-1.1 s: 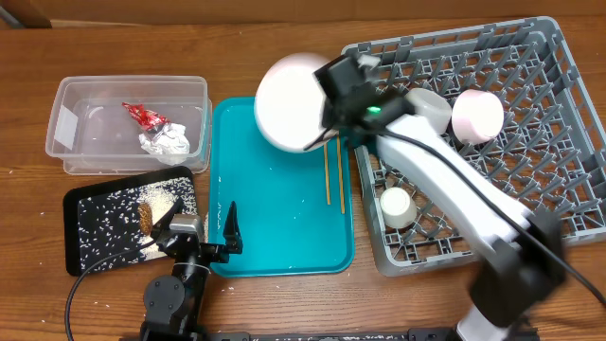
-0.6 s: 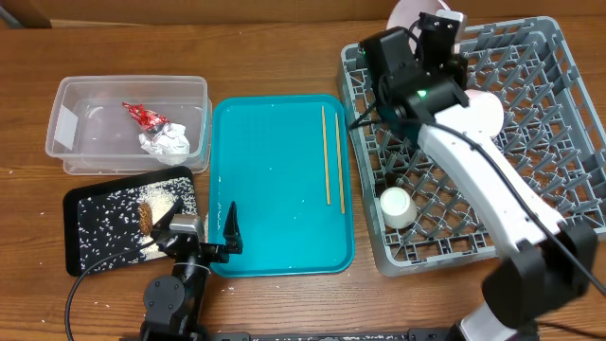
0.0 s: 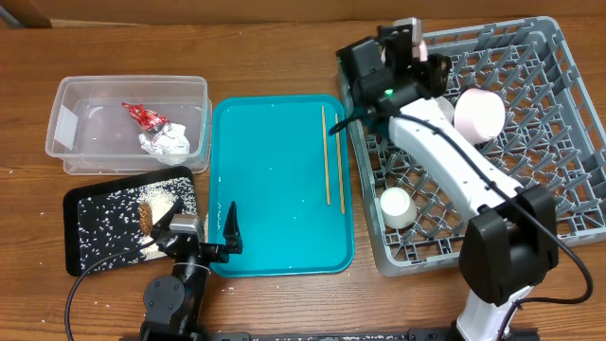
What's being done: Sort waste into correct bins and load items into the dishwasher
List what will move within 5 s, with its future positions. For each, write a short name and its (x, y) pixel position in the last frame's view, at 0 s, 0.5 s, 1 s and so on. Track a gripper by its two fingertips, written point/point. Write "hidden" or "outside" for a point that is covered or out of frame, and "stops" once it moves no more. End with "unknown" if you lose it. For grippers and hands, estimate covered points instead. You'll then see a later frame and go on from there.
pink plate: (409, 63) (395, 78) stops
right gripper: (405, 65)/(414, 66) (339, 98)/(377, 89) (312, 159)/(331, 154) (316, 159)/(324, 157) (333, 142)/(341, 139) (350, 124)/(357, 122) (336, 135)/(353, 130) (327, 158)/(346, 153) (328, 163)/(343, 158) (322, 168)/(339, 163) (323, 167)/(339, 162)

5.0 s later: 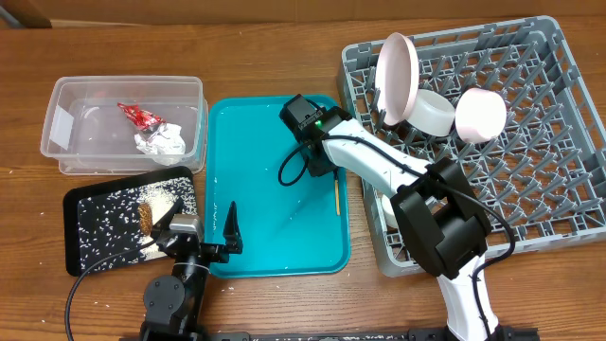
wooden chopstick: (335, 165) (315, 173) (315, 142) (365, 119) (373, 142) stops
right gripper: (323, 167)/(339, 162) (308, 171)/(318, 168) (312, 145)/(320, 142) (359, 117)/(369, 113) (358, 134)/(381, 123) (359, 176)/(403, 135) (460, 176)/(533, 155) (451, 169)/(516, 164) (426, 192)/(481, 186) (417, 201)/(468, 195) (417, 201)/(468, 195)

